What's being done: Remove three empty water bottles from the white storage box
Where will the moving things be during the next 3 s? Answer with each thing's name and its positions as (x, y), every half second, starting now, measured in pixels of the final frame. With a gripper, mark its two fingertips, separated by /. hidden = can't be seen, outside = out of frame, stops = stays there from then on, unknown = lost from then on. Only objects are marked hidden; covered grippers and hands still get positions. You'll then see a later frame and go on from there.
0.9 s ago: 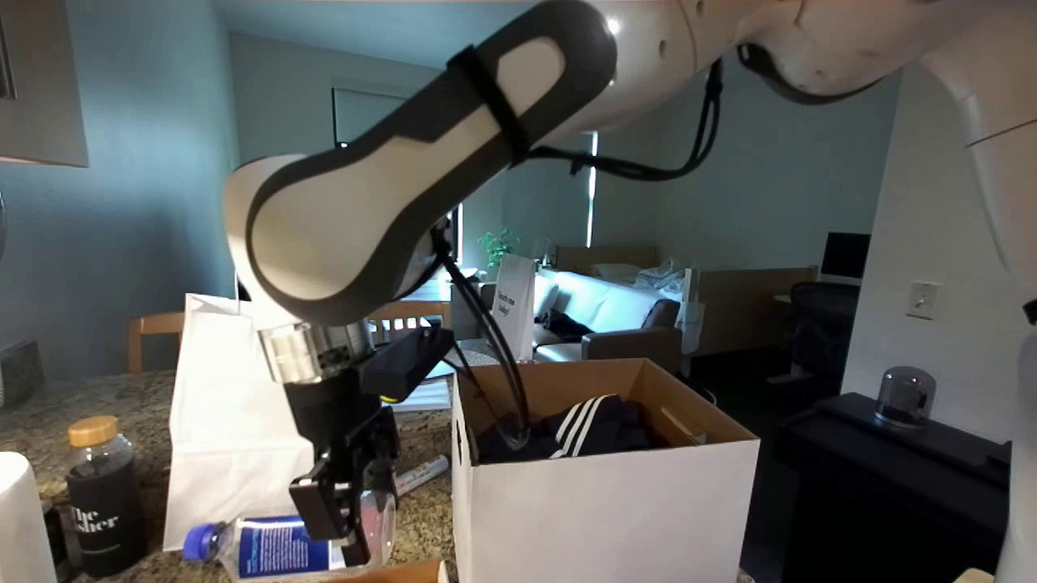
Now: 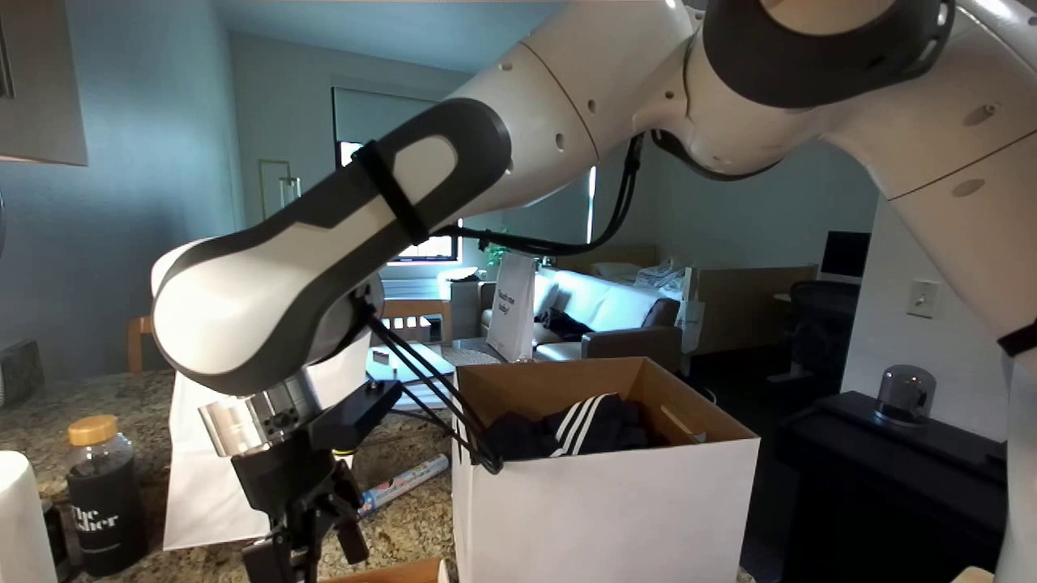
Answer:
gripper: (360, 561)/outside (364, 558)/outside (358, 554)/outside (313, 516)/outside (338, 425)/(278, 482) (418, 347)/(352, 368) (533, 332)/(473, 336)

